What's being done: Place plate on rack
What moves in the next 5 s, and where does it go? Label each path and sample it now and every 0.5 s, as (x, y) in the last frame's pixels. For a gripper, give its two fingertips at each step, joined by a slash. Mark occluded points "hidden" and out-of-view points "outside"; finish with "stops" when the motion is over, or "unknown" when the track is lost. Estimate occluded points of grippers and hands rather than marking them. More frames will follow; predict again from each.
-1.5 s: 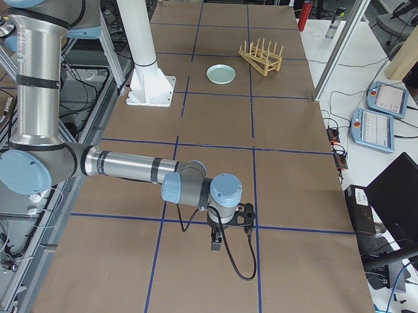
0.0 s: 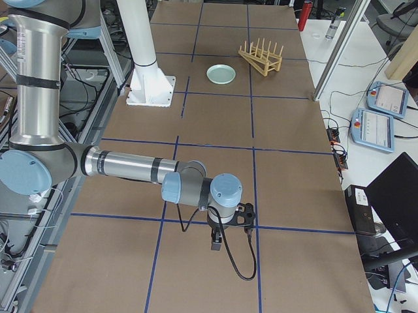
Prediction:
pale green plate: (221, 74) (221, 74) (221, 74) (221, 74) (221, 74) (221, 74) (225, 71) (232, 66) (241, 58) (263, 32) (276, 24)
right gripper: outside (250, 23)/(248, 19) (247, 43)/(243, 39) (242, 62)/(237, 58) (237, 72)/(234, 67) (232, 81)/(230, 77) (233, 79)/(231, 75) (238, 68)/(237, 65) (246, 54)/(245, 52) (267, 20)/(266, 18) (279, 10)/(279, 9)

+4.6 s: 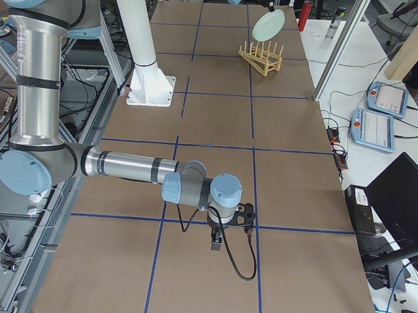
pale green plate: (268, 25) (278, 23) (277, 28) (275, 35) (273, 41) (272, 43) (272, 46) stops
right gripper: (272, 12)/(271, 10) (281, 9)/(282, 8) (279, 15)/(281, 14) (276, 22)/(278, 21) (274, 29)/(276, 28) (269, 28)/(273, 25) (264, 27)/(270, 22) (258, 24)/(264, 18) (250, 16)/(249, 13) outside outside

